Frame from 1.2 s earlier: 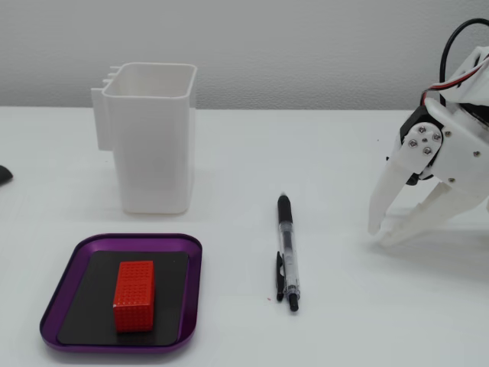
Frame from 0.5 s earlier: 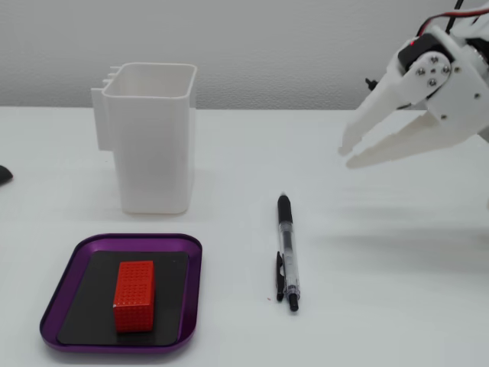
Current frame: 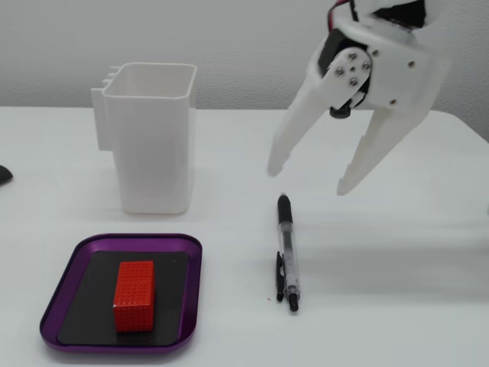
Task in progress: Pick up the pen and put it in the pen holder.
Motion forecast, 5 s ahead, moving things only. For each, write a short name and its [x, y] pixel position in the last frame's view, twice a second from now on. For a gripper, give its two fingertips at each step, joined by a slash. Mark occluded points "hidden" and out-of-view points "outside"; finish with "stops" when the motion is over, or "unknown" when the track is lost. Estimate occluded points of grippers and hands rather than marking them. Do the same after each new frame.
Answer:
black and clear pen: [288, 252] [288, 252] [288, 252] [288, 252] [301, 252] [293, 206] hidden [85, 40] [94, 59] [135, 113] [158, 141]
white robot gripper: [271, 175]/[341, 193] [245, 239]/[326, 250] [255, 245]/[324, 252] [264, 251]/[321, 254] [286, 254]/[320, 255] [282, 206]/[303, 211] outside [87, 34]/[95, 51] [95, 42]/[101, 59] [108, 32]/[120, 54] [183, 65]/[207, 88]

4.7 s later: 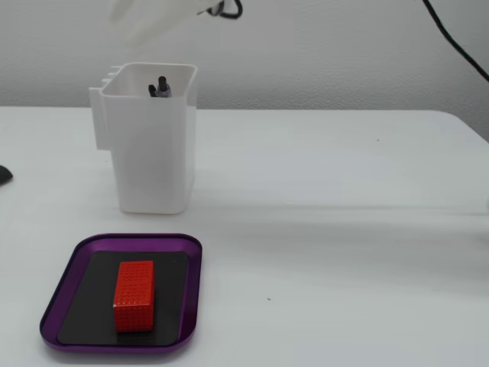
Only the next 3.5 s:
white robot gripper: [112, 21]/[130, 46] [230, 94]/[259, 115] [348, 168]/[387, 185] [341, 222]/[371, 242] [363, 229]/[373, 240] stops

